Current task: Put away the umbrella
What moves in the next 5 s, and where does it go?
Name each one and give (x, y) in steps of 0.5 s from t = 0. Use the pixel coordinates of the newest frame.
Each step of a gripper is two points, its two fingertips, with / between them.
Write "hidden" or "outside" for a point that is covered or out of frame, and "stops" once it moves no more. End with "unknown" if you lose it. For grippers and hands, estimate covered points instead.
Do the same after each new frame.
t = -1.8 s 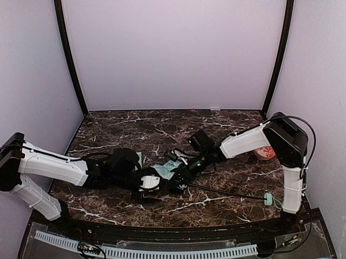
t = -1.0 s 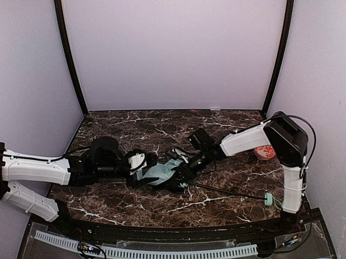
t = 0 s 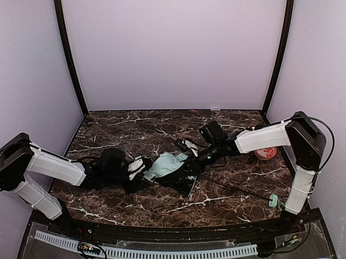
mint green and black folding umbrella: (181, 173) (184, 169) (191, 169) (192, 159) (196, 149) (204, 145) (210, 144) (207, 145) (204, 148) (202, 154) (203, 153)
left gripper: (150, 173)/(152, 183) (159, 177)/(160, 184) (182, 188)/(182, 192) (178, 178)/(178, 182) (185, 164)/(185, 168) (203, 166)/(204, 170) (208, 166)/(209, 170) (190, 163)/(190, 167) (173, 163)/(173, 167) (170, 171)/(169, 175) (183, 176)/(182, 181)
right gripper: (182, 168)/(188, 175) (185, 162)/(191, 170) (192, 154)/(197, 163) (197, 145)/(201, 155) (202, 139)/(206, 149) (209, 133)/(212, 143) (213, 131)/(216, 141) (212, 132)/(215, 142) (209, 135)/(214, 144) (207, 141)/(211, 151) (207, 140)/(211, 150)

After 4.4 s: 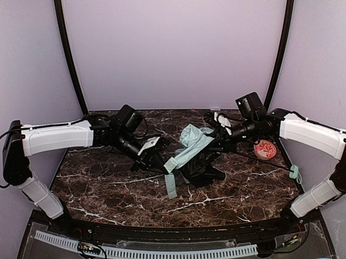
mint green and black folding umbrella: (202, 155) (202, 153) (203, 151) (205, 135) (205, 126) (206, 121) (208, 116) (208, 113) (209, 111) (209, 115) (207, 119)
left gripper: (168, 170)/(167, 174) (180, 175)/(180, 179) (191, 180)/(191, 184) (174, 164)/(172, 177) (179, 146)/(177, 162) (196, 150)/(195, 161) (208, 164)/(207, 175) (207, 165)/(207, 182) (201, 160)/(202, 182) (201, 161)/(202, 175) (187, 163)/(188, 170)
right gripper: (207, 141)/(211, 151) (207, 140)/(211, 150) (208, 139)/(211, 149) (216, 122)/(216, 133) (218, 113)/(218, 124) (218, 109)/(217, 120) (220, 104)/(218, 115) (223, 101)/(220, 112) (224, 99)/(221, 110) stops

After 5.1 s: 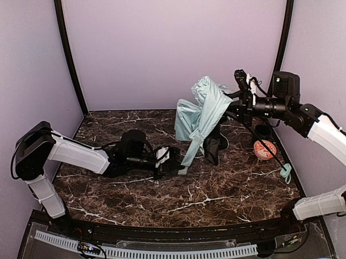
mint green and black folding umbrella: (207, 120) (205, 134) (205, 130) (204, 126) (205, 125) (206, 125) (206, 125) (204, 121) (205, 117) (205, 119) (209, 116)
left gripper: (184, 164)/(184, 168) (183, 156)/(181, 162) (187, 167)/(186, 174) (169, 140)/(171, 160) (177, 135)/(179, 155) (192, 137)/(193, 154) (198, 135)/(198, 151) (188, 146)/(189, 166) (178, 155)/(181, 173) (196, 166)/(198, 184) (182, 170)/(182, 174)
right gripper: (225, 97)/(223, 111) (215, 113)/(215, 126) (219, 107)/(218, 121) (221, 103)/(220, 117) (221, 100)/(219, 114) (221, 97)/(219, 111) (220, 98)/(217, 111) (223, 97)/(221, 111) (226, 91)/(225, 106) (224, 92)/(224, 107) (227, 92)/(226, 106)

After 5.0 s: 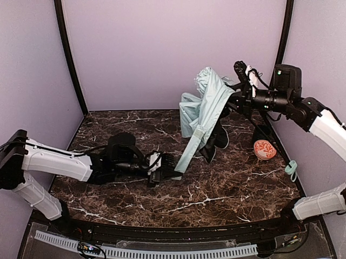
mint green and black folding umbrella: (210, 114) (201, 143) (192, 172) (181, 187) (178, 186) (178, 185) (178, 185) (179, 184) (180, 183) (188, 184) (189, 183)
left gripper: (182, 171)/(182, 175) (181, 161)/(180, 166) (180, 152)/(177, 158) (182, 159)/(179, 164) (178, 155)/(175, 160) (168, 146)/(165, 163) (169, 165)/(166, 185) (171, 182)/(167, 204) (175, 184)/(170, 202) (182, 184)/(172, 200) (182, 182)/(173, 199)
right gripper: (228, 89)/(227, 104) (215, 130)/(216, 143) (202, 172)/(204, 183) (185, 189)/(187, 200) (178, 189)/(182, 201) (177, 187)/(182, 200) (177, 186)/(182, 198) (177, 185)/(183, 196) (177, 184)/(184, 195) (189, 181)/(198, 186) (193, 180)/(194, 191)

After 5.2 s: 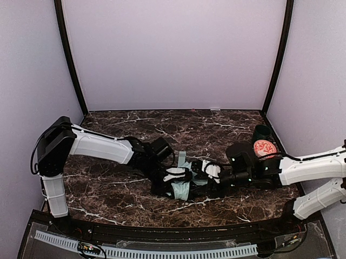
mint green and black folding umbrella: (189, 183) (188, 183) (185, 183) (181, 182) (182, 183) (182, 190) (182, 190) (182, 190) (183, 190) (185, 190) (187, 189)
left gripper: (182, 181)/(173, 198) (181, 181)/(172, 198) (178, 181)/(170, 198) (169, 181)/(164, 200) (157, 180)/(157, 205) (167, 186)/(164, 213) (170, 190)/(165, 213) (175, 190)/(168, 210) (179, 190)/(171, 206) (180, 187)/(172, 202) (180, 184)/(172, 200)
right gripper: (194, 179)/(192, 193) (180, 185)/(180, 200) (170, 185)/(172, 201) (169, 181)/(171, 196) (174, 184)/(179, 195) (175, 191)/(181, 203) (175, 191)/(181, 202) (176, 189)/(183, 200) (179, 187)/(185, 198) (186, 183)/(194, 191) (193, 184)/(202, 190)

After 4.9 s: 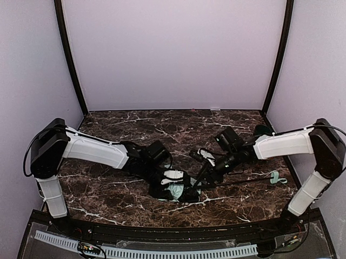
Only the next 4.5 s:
mint green and black folding umbrella: (187, 189) (187, 192) (185, 195) (185, 194) (184, 191) (183, 188) (185, 188) (187, 188) (187, 179) (177, 164)
left gripper: (181, 185)/(172, 200) (179, 185)/(171, 201) (177, 187)/(169, 204) (168, 177)/(162, 199) (158, 164)/(156, 192) (164, 174)/(162, 197) (172, 178)/(166, 196) (180, 182)/(171, 194) (182, 173)/(174, 187) (168, 156)/(161, 174)
right gripper: (194, 185)/(204, 187) (186, 185)/(186, 201) (176, 188)/(177, 205) (174, 188)/(176, 205) (174, 186)/(178, 201) (176, 185)/(184, 197) (179, 182)/(187, 193) (182, 180)/(191, 190) (193, 148)/(190, 159) (201, 147)/(198, 162)

